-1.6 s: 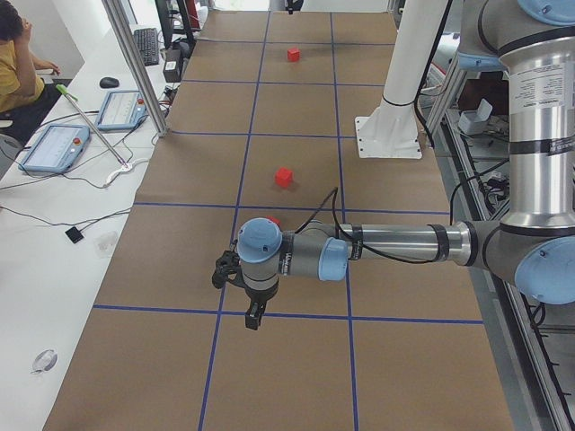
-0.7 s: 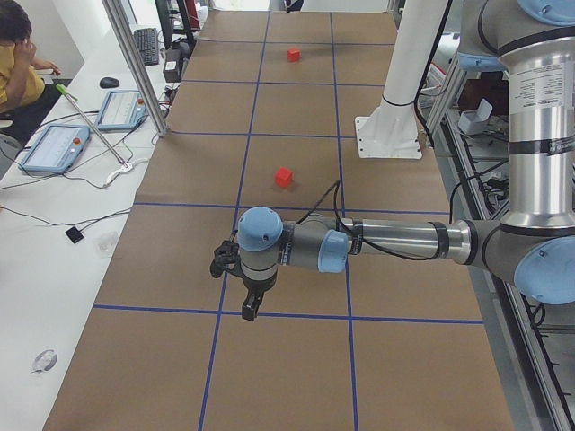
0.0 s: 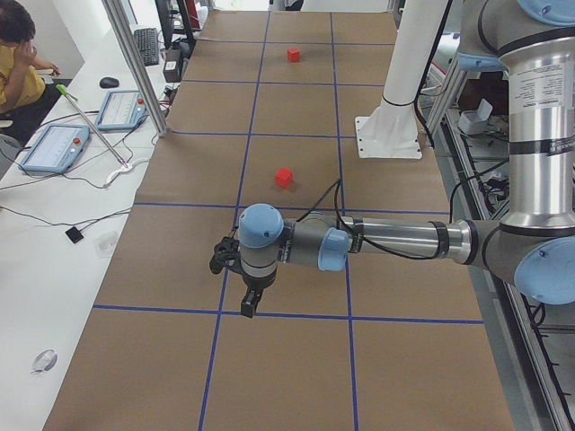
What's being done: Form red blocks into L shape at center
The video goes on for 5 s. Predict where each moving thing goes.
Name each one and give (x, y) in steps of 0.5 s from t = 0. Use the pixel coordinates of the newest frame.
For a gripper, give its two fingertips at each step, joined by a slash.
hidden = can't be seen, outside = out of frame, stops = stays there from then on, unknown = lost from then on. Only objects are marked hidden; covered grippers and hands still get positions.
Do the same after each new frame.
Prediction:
red cube: (293, 55) (293, 55) (293, 55) (293, 55) (293, 55) (293, 55) (293, 55) (292, 60) (291, 77) (289, 95) (291, 110)
robot's right gripper: (271, 8)/(268, 1) (269, 7)/outside (277, 23)/(272, 16) (287, 45)/(282, 37) (296, 53)/(291, 45) (298, 57)/(293, 50) (294, 61)/(290, 55) (291, 60)/(288, 55) (278, 68)/(277, 64) (280, 95)/(281, 90) (290, 122)/(291, 115)

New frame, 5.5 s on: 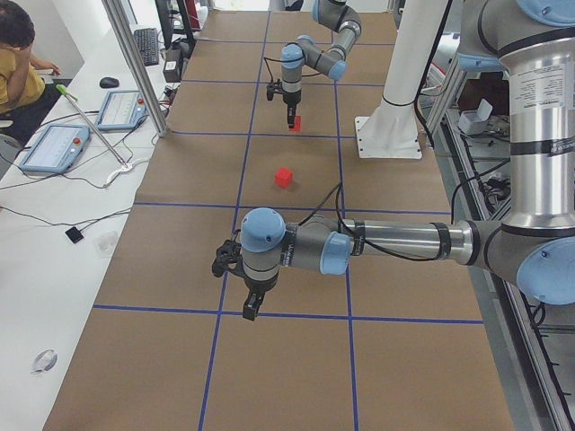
robot's left gripper: (253, 315)/(266, 284) (254, 315)/(267, 285) (254, 315)/(267, 285) (254, 315)/(266, 284) (252, 312)/(265, 282) (223, 290)/(243, 264) (212, 249)/(234, 229) (239, 207)/(255, 188) (261, 185)/(272, 168) (271, 178)/(281, 162) (277, 182)/(287, 167)
robot's right gripper: (292, 132)/(292, 124) (289, 137)/(290, 129) (289, 137)/(290, 130) (289, 138)/(290, 128) (282, 130)/(283, 117) (257, 84)/(259, 74) (248, 40)/(247, 31) (263, 21)/(260, 13) (276, 19)/(274, 10) stops

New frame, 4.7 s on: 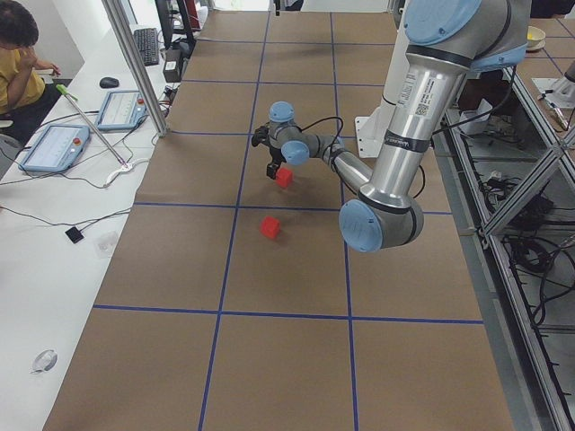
red cube: (283, 177) (284, 177) (284, 177) (284, 164) (283, 142) (281, 120) (279, 117) (277, 116) (274, 115) (277, 119) (279, 123)
robot's left gripper: (274, 179)/(284, 164) (278, 183)/(288, 168) (280, 182)/(287, 173) (281, 163)/(286, 155) (274, 130)/(277, 122) (280, 125)/(281, 117) (280, 129)/(281, 121) (279, 125)/(279, 117) (271, 122)/(271, 113) (270, 128)/(269, 120) (279, 132)/(278, 124)

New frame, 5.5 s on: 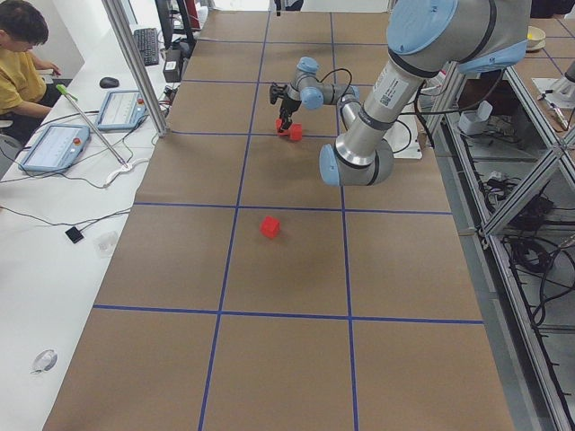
robot's left gripper: (279, 133)/(279, 125) (279, 135)/(278, 128) (283, 137)/(283, 130) (286, 137)/(286, 129) (287, 137)/(287, 129) (288, 136)/(287, 129) (287, 136)/(287, 128) (287, 137)/(287, 129) (287, 137)/(287, 128) (287, 136)/(287, 126) (288, 127)/(290, 114)

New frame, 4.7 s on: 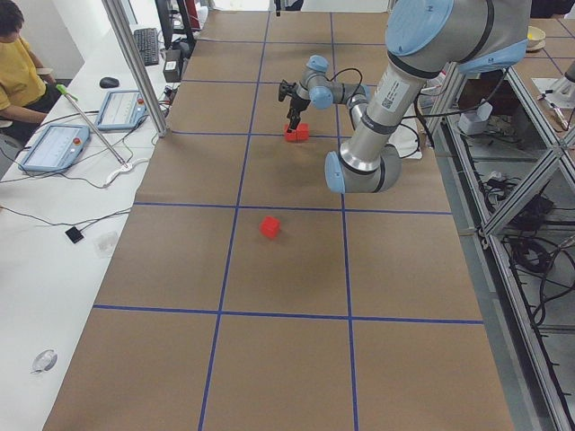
red cube: (270, 226) (270, 226) (270, 226) (270, 226) (270, 226) (270, 227) (270, 228) (270, 228) (269, 221) (265, 208) (258, 183)
robot's left gripper: (288, 134)/(288, 121) (284, 128)/(287, 115) (265, 156)/(275, 143) (251, 197)/(266, 184) (255, 224)/(272, 210) (256, 233)/(269, 216) (260, 234)/(273, 216) (266, 235)/(277, 219) (269, 234)/(277, 224) (261, 212)/(270, 203) (252, 183)/(263, 177)

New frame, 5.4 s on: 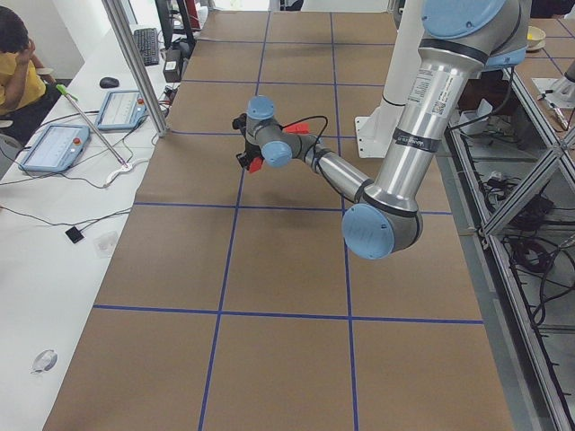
red cube: (253, 163) (251, 157) (251, 151) (268, 143) (281, 139) (289, 138) stops
robot's left gripper: (247, 168)/(259, 163) (237, 159)/(249, 156) (244, 155)/(257, 155) (264, 147)/(277, 146) (278, 144)/(290, 142) (284, 143)/(295, 142) stops

